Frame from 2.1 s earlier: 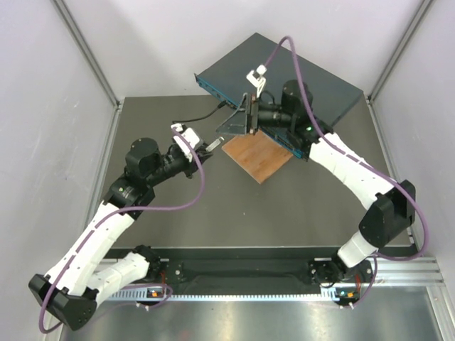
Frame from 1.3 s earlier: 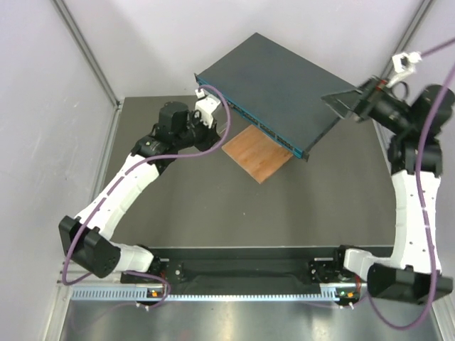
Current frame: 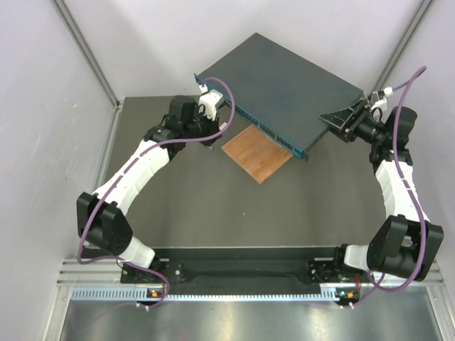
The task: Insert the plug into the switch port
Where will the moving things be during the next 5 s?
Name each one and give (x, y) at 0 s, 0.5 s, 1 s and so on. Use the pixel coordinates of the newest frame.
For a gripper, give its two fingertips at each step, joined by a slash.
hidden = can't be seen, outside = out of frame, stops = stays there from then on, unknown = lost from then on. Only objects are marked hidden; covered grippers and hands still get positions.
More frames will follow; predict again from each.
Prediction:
small silver plug module: (222, 127) (225, 119) (226, 115) (226, 114) (226, 113) (227, 112) (229, 111) (230, 109) stops
robot's left gripper: (219, 133)/(220, 135) (222, 126)/(224, 127) (225, 121)/(227, 122) (224, 121)/(226, 122) (223, 120)/(225, 121) (223, 120)/(225, 121) (224, 119)/(226, 120) (226, 118)/(229, 119) (228, 123)/(230, 125) (226, 122)/(228, 123) (225, 117)/(227, 119)

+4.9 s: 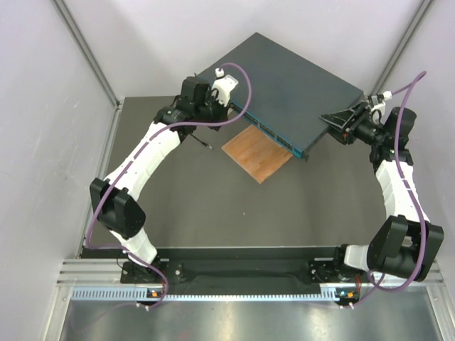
robot's left gripper: (225, 117)/(227, 119) (231, 111)/(234, 113) (225, 111)/(231, 116) (218, 116)/(218, 117) (227, 115)/(227, 115) (229, 115)/(229, 115) (231, 114)/(231, 114) (233, 113)/(233, 113) (234, 114)/(234, 114) (224, 117)/(225, 117) (189, 123)/(209, 127)

